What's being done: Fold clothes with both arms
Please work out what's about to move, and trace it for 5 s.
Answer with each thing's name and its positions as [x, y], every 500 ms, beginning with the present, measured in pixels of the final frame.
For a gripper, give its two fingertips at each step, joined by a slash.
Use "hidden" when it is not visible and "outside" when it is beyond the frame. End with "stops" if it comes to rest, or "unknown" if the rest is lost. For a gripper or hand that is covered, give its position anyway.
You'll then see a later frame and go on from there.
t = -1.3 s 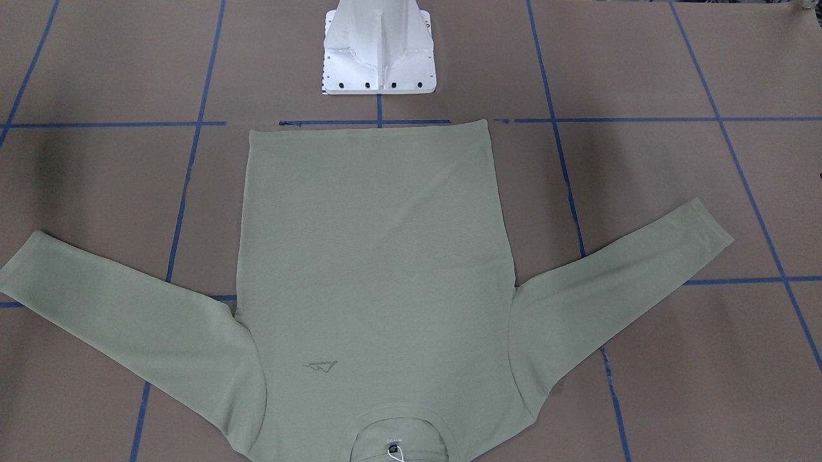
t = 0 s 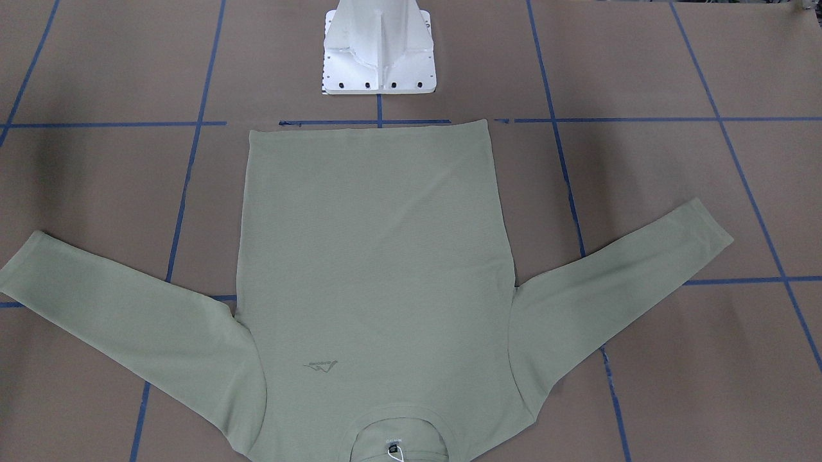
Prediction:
olive green long-sleeve shirt: [372, 304] [372, 304] [372, 304] [372, 304] [372, 304] [372, 304] [373, 304] [373, 304] [379, 304] [390, 302] [401, 301]
robot's left gripper: outside outside/[819, 187] outside/[817, 190] outside/[814, 190] outside/[811, 190] outside/[811, 190] outside/[811, 190] outside/[811, 189] stops
robot's right gripper: outside outside outside [5, 265]/outside [13, 280]/outside [20, 280]/outside [12, 282]/[1, 280] [13, 277]/[11, 277] [96, 260]/[94, 260] [308, 259]/[307, 258] [481, 265]/[479, 265]

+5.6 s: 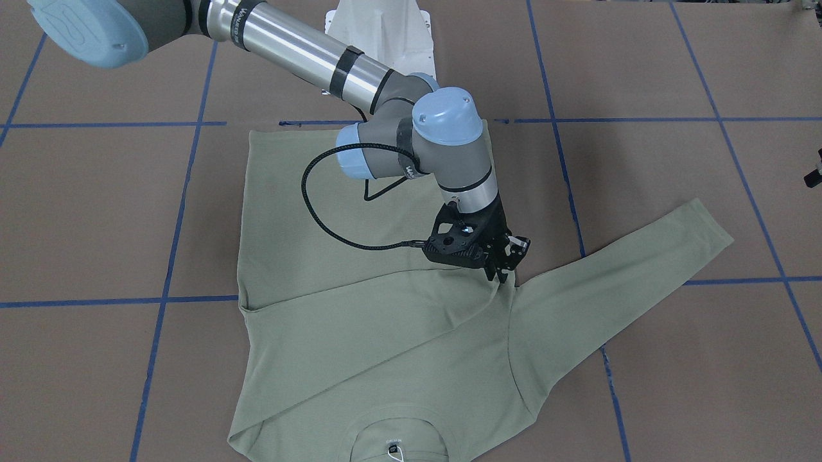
olive green long-sleeve shirt: [414, 299] [414, 299] [414, 299] [414, 299] [414, 299] [414, 299] [413, 299] [412, 299] [402, 300] [391, 302] [385, 302]
robot's left gripper: outside/[807, 184] [799, 216]/[760, 202] [759, 236]/[725, 228] [736, 237]/[705, 231] [731, 237]/[703, 232] [733, 237]/[707, 233] [725, 237]/[711, 235] [704, 228]/[703, 228] [654, 207]/[653, 206] [462, 202]/[462, 202] [293, 256]/[291, 256]
robot's right gripper: [503, 280]/[496, 279] [525, 279]/[483, 271] [438, 277]/[397, 267] [297, 284]/[261, 273] [222, 287]/[187, 275] [217, 287]/[183, 275] [217, 286]/[182, 275] [214, 286]/[179, 274] [168, 276]/[133, 266] [68, 260]/[31, 255] [49, 255]/[12, 250]

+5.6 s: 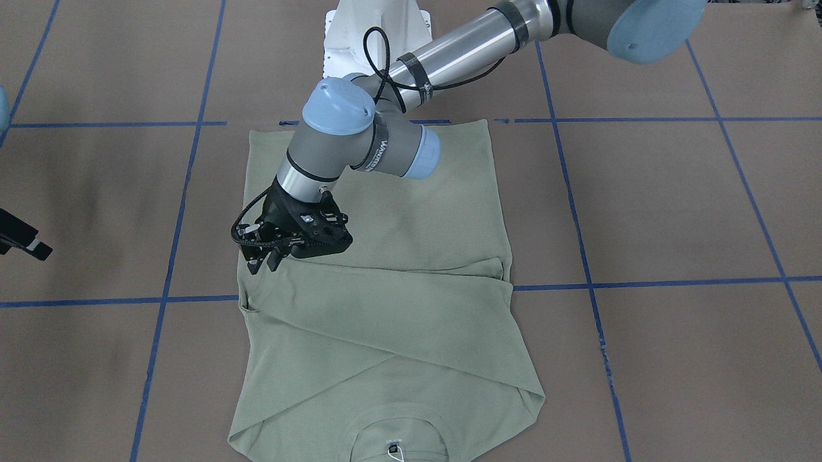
robot's left gripper: [263, 270]/[258, 271] [328, 216]/[288, 218] [420, 180]/[385, 176] [469, 169]/[436, 165] [482, 171]/[450, 168] [486, 171]/[454, 169] [487, 171]/[455, 169] [488, 171]/[456, 169] [488, 171]/[456, 169] [491, 170]/[460, 169] [481, 151]/[452, 155]
robot's right gripper: [47, 255]/[11, 250] [98, 243]/[63, 236] [203, 190]/[169, 183] [237, 147]/[208, 140] [252, 128]/[224, 121] [271, 127]/[244, 120] [271, 131]/[245, 124] [267, 138]/[243, 131] [263, 139]/[251, 135] [258, 137]/[257, 136] [258, 133]/[257, 132]

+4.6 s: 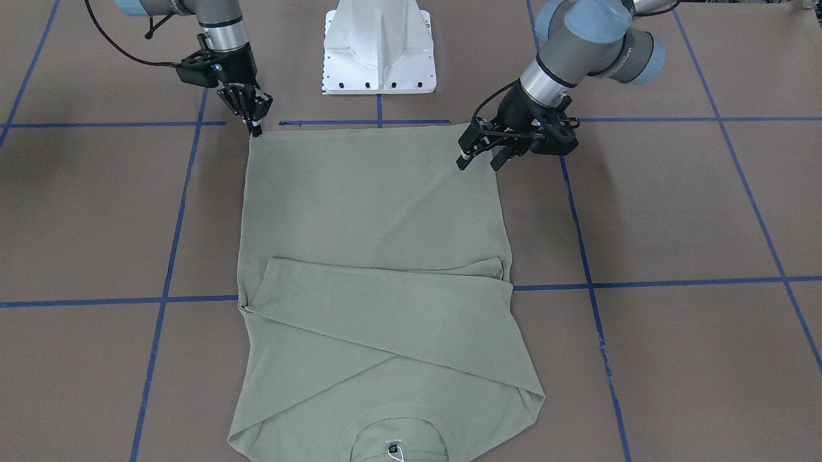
olive green long-sleeve shirt: [381, 300] [381, 300] [381, 300] [381, 300] [381, 300] [381, 289] [381, 274] [380, 264] [381, 286] [382, 302] [382, 312]
robot's left gripper: [491, 169]/[459, 168] [481, 148]/[453, 153] [492, 127]/[465, 135] [493, 124]/[471, 131] [482, 126]/[479, 127] [481, 114]/[480, 114] [487, 82]/[486, 82] [475, 67]/[475, 67] [485, 100]/[485, 100] [522, 198]/[522, 198] [531, 274]/[530, 274]
robot's right gripper: [258, 136]/[257, 136] [258, 132]/[257, 132] [259, 132]/[258, 131] [260, 131]/[259, 131] [260, 132]/[259, 131] [259, 127]/[258, 127] [264, 81]/[263, 81] [260, 77]/[259, 76] [260, 110]/[258, 109] [241, 217]/[239, 216] [230, 308]/[228, 307]

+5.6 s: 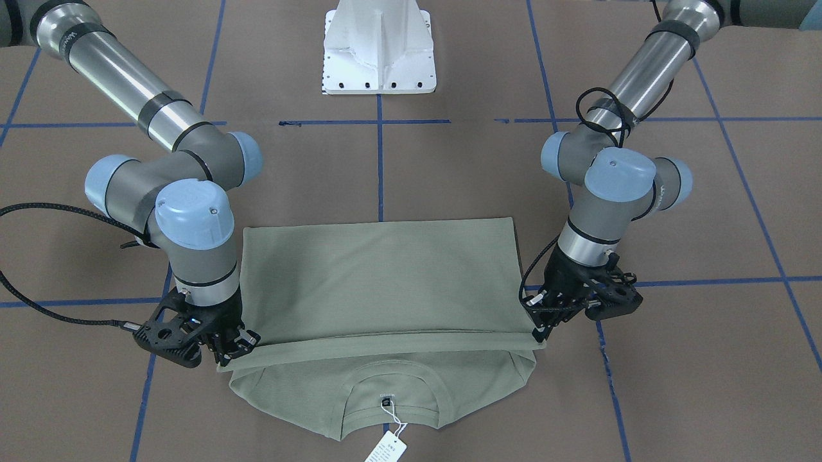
olive green long-sleeve shirt: [383, 323] [383, 324] [383, 325] [383, 325] [383, 325] [383, 325] [383, 325] [383, 325] [382, 324] [382, 323] [357, 283]
robot's left gripper: [539, 338]/[538, 338] [538, 350]/[537, 350] [539, 351]/[538, 352] [548, 349]/[529, 353] [551, 347]/[526, 353] [549, 346]/[525, 351] [548, 345]/[523, 350] [547, 344]/[523, 349] [548, 344]/[523, 349] [544, 343]/[519, 347] [528, 307]/[502, 309]
robot's right gripper: [225, 360]/[224, 359] [230, 372]/[228, 371] [232, 374]/[230, 373] [248, 377]/[226, 367] [246, 326]/[213, 312] [248, 255]/[223, 238] [258, 244]/[235, 225] [262, 244]/[240, 227] [257, 242]/[246, 233] [252, 231]/[251, 231] [233, 155]/[232, 155]

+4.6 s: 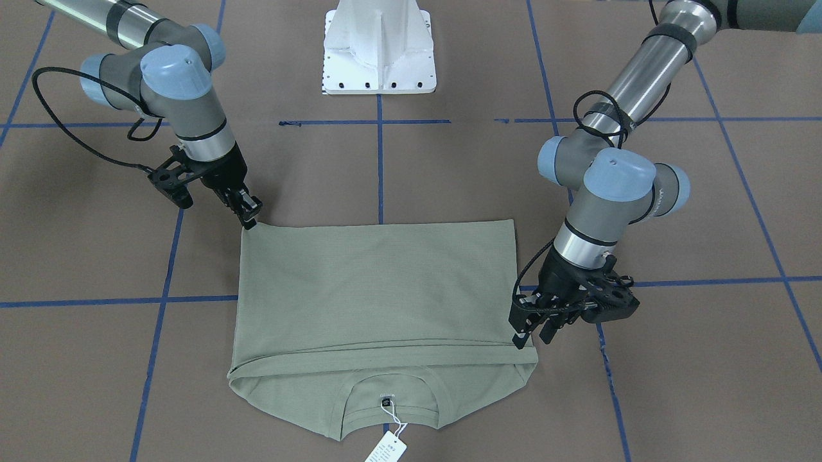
olive green long-sleeve shirt: [381, 323] [353, 278] [325, 233] [297, 187] [293, 181] [293, 181] [294, 181] [296, 182] [299, 183] [330, 214] [358, 243]
robot's left gripper: [543, 342]/[518, 346] [524, 298]/[498, 300] [472, 220]/[443, 219] [435, 177]/[409, 179] [436, 172]/[411, 176] [440, 173]/[418, 179] [434, 170]/[416, 175] [434, 175]/[420, 179] [441, 192]/[440, 192] [469, 228]/[468, 228] [508, 333]/[507, 333]
robot's right gripper: [251, 227]/[250, 226] [230, 143]/[229, 143] [236, 70]/[235, 70] [247, 39]/[245, 38] [256, 39]/[229, 24] [270, 73]/[242, 54] [274, 120]/[246, 101] stops

